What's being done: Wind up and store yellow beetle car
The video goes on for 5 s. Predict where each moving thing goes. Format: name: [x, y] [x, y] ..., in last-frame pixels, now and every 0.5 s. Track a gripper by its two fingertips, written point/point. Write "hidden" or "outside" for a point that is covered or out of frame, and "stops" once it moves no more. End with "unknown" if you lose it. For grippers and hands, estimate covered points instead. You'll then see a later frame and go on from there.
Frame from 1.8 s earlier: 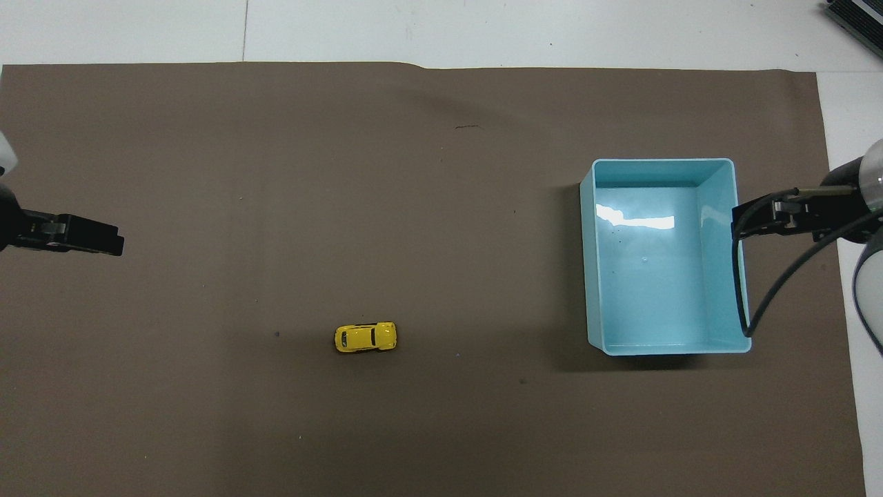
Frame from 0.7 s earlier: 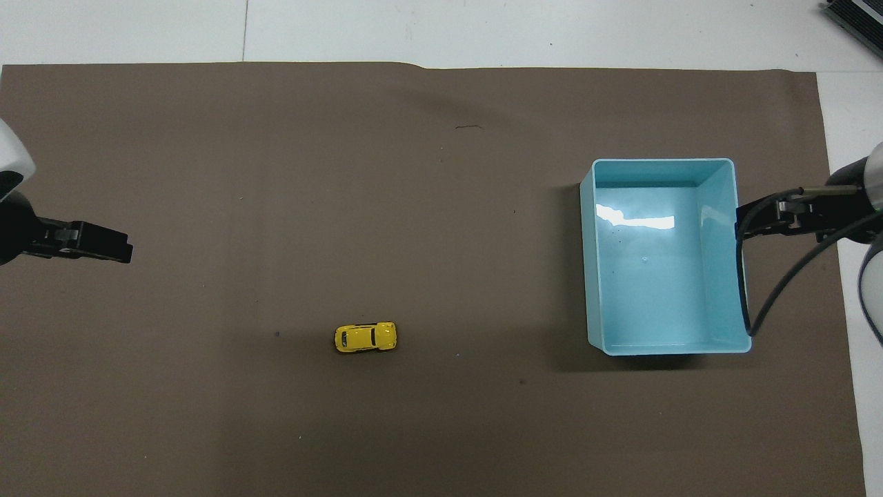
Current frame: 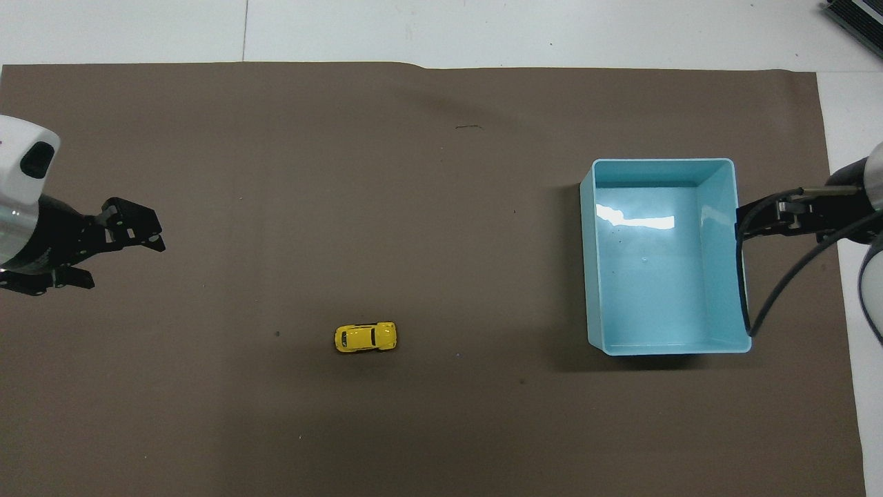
yellow toy beetle car: [366, 337] [366, 337] [366, 337] [366, 337] [366, 337] [366, 337] [366, 330] [374, 294] [389, 253] [383, 242] [343, 237]
robot's left gripper: [156, 243]/[89, 278] [137, 226]/[84, 283] [120, 219]/[108, 294] [247, 268]/[249, 331] [340, 302]/[355, 353] [361, 308]/[377, 354] [364, 313]/[374, 341] [371, 291]/[379, 313] [390, 226]/[398, 248] [386, 229]/[393, 250] [342, 223]/[349, 244]

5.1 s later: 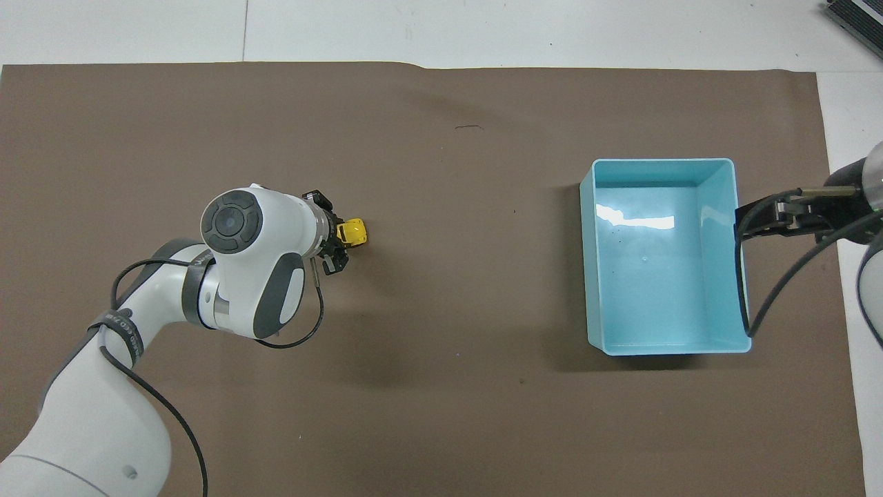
yellow toy beetle car: [338, 236] [309, 232] [316, 228] [407, 209] [524, 184] [550, 178] stops
robot's left gripper: [338, 222]/[345, 243] [310, 218]/[315, 239] [285, 206]/[295, 248] [286, 158]/[297, 212] [293, 138]/[291, 196] [301, 137]/[284, 192] [282, 148]/[234, 189] [226, 191]/[160, 193] [186, 221]/[117, 205] [127, 259]/[45, 239] [125, 272]/[44, 252]
robot's right gripper: [818, 234]/[741, 233] [818, 234]/[741, 233] [818, 234]/[741, 233] [818, 234]/[741, 233] [821, 235]/[743, 232] [820, 233]/[743, 230] [756, 232]/[689, 201] [697, 227]/[652, 176] [640, 212]/[620, 153] [582, 213]/[573, 158] [565, 214]/[558, 165]

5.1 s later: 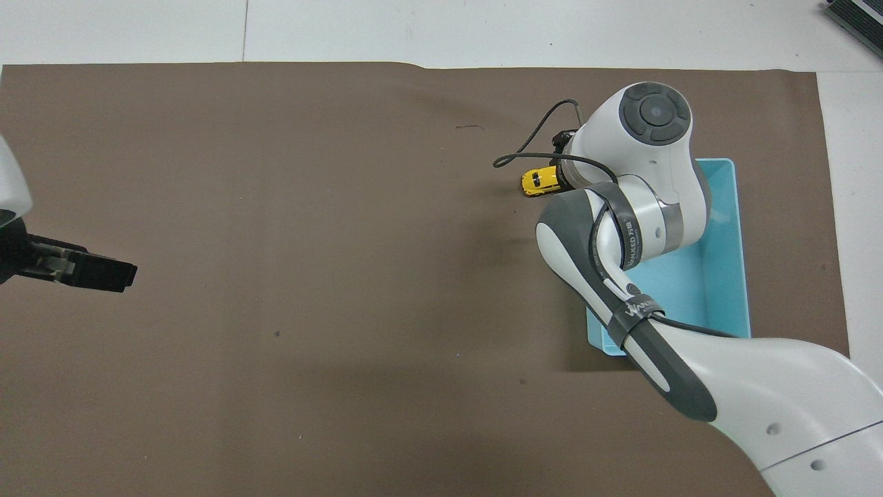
yellow toy beetle car: [550, 178] [550, 178] [549, 182] [535, 181] [536, 182] [558, 184] [568, 188] [608, 214] [648, 239] [675, 258] [668, 283]
robot's left gripper: [126, 273]/[45, 253] [126, 268]/[47, 248] [122, 265]/[45, 246] [121, 265]/[44, 246] [121, 265]/[44, 246] [121, 265]/[44, 246] [121, 265]/[44, 246] [121, 265]/[44, 246] [121, 267]/[44, 249] [89, 266]/[10, 254] [90, 263]/[13, 252]
robot's right gripper: [565, 215]/[558, 166] [565, 209]/[557, 163] [557, 199]/[551, 168] [536, 197]/[532, 175] [538, 192]/[535, 168] [574, 201]/[572, 174] [607, 213]/[596, 189] [649, 230]/[630, 210] [687, 247]/[664, 233] [689, 267]/[665, 263] [683, 289]/[660, 288]

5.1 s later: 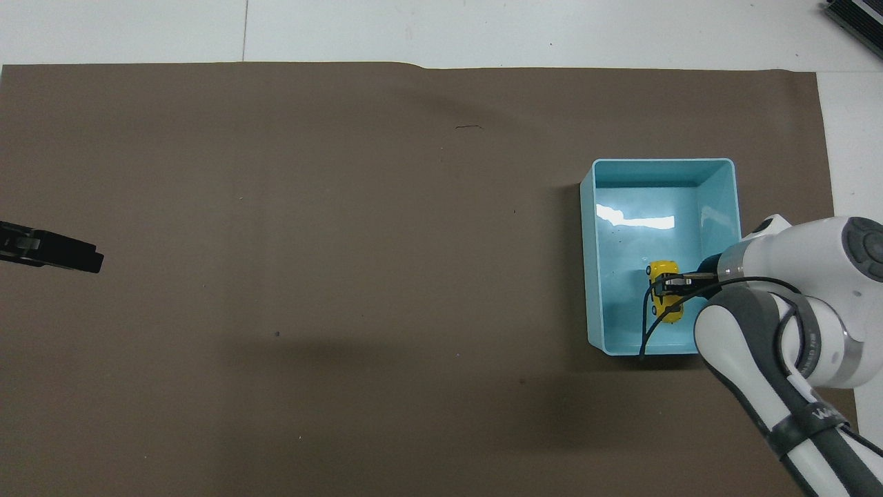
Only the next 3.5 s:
yellow toy beetle car: [666, 291] [651, 297] [642, 298] stops
robot's right gripper: [682, 291]/[660, 290] [666, 295]/[645, 295] [673, 287]/[630, 288] [701, 256]/[650, 258] [742, 243]/[681, 241] [805, 230]/[733, 227] [834, 231]/[756, 228] [830, 229]/[753, 226]

